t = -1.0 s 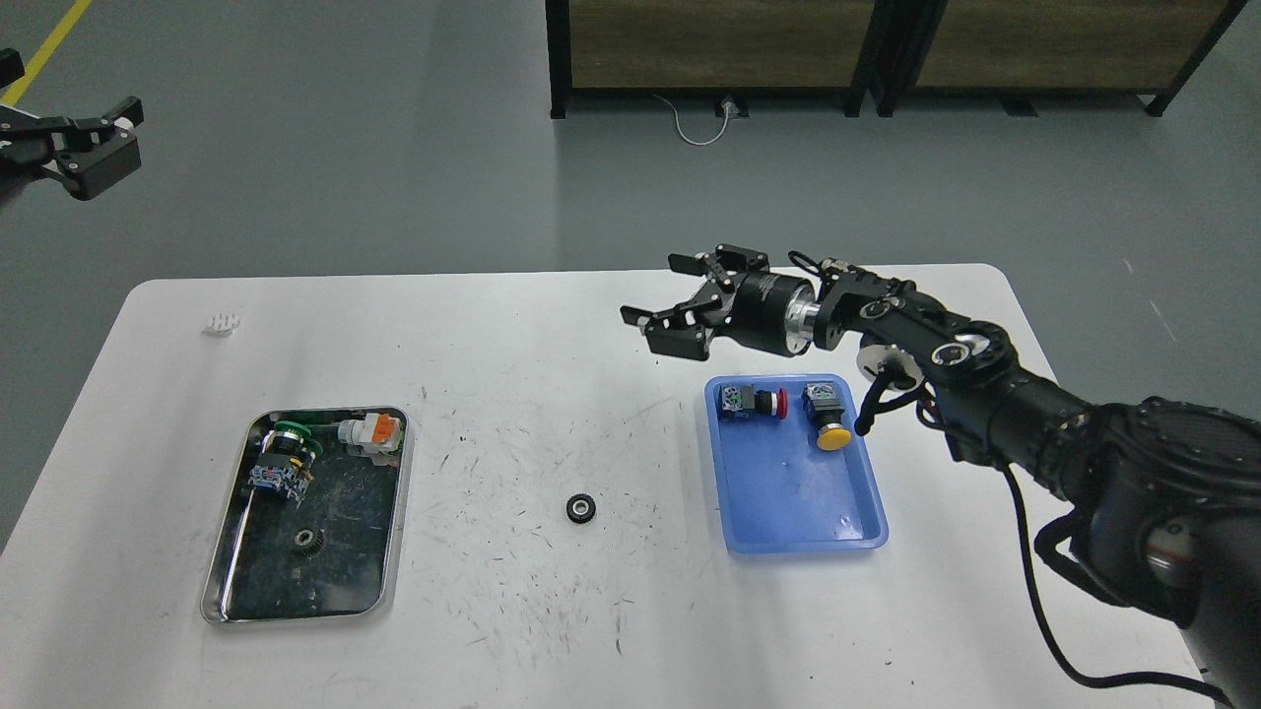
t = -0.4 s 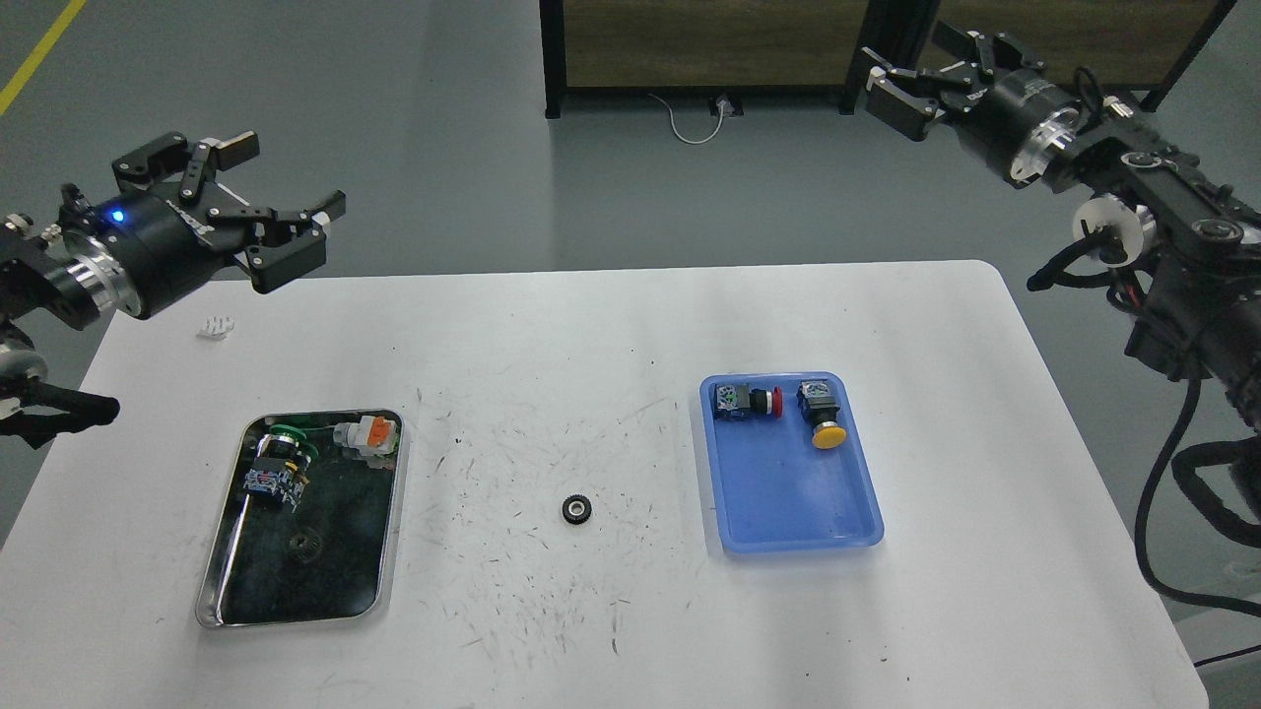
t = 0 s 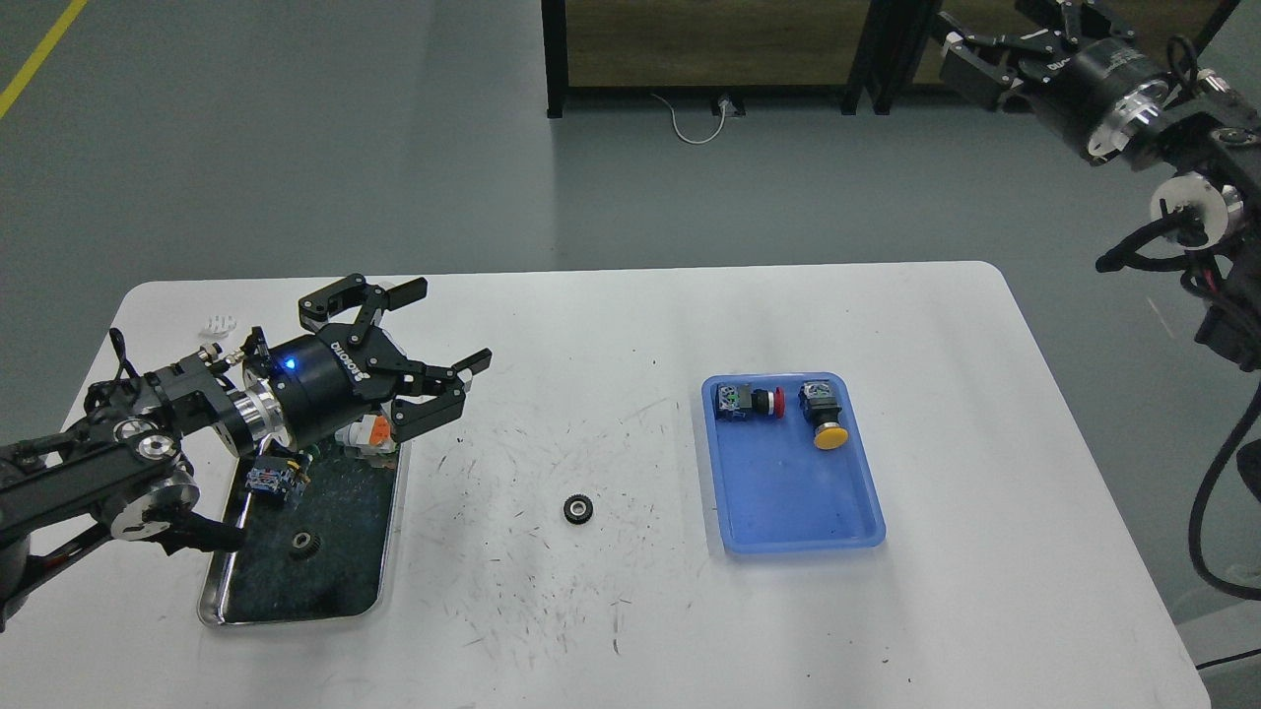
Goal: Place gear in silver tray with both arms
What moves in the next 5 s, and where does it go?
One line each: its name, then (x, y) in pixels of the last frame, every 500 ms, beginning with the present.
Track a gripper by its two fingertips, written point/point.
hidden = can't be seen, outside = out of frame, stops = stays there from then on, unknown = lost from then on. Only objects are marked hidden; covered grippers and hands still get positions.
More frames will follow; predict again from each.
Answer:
small black gear: (577, 508) (577, 508) (577, 508) (577, 508) (577, 508) (578, 505) (582, 497) (585, 489) (415, 434) (354, 487) (338, 491)
robot's left gripper: (480, 303)/(462, 362) (557, 398)/(533, 448) (604, 456)/(579, 506) (594, 467)/(569, 514) (586, 472)/(562, 515) (590, 486)/(568, 523) (589, 496)/(578, 513) (602, 485)/(596, 494) (431, 414)/(425, 424) (369, 478)/(362, 491) (354, 481)/(346, 496)
robot's right gripper: outside/(992, 30) outside/(1016, 24) outside/(1019, 22) outside/(1020, 22) outside/(1016, 25) stops

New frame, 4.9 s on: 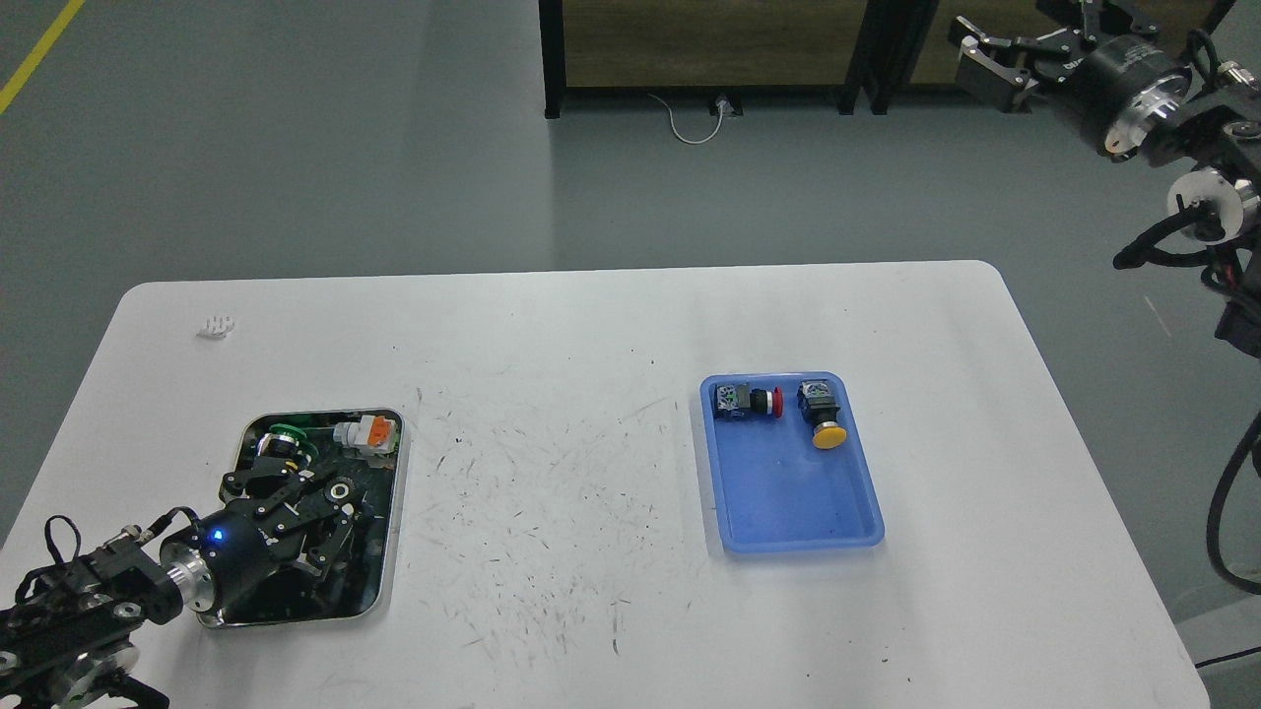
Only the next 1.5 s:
robot's left gripper: (354, 481)/(347, 495) (344, 474)/(331, 502) (334, 436)/(316, 489) (181, 172)/(194, 243)
robot's right gripper: outside/(1012, 31) outside/(1015, 30) outside/(1018, 30) outside

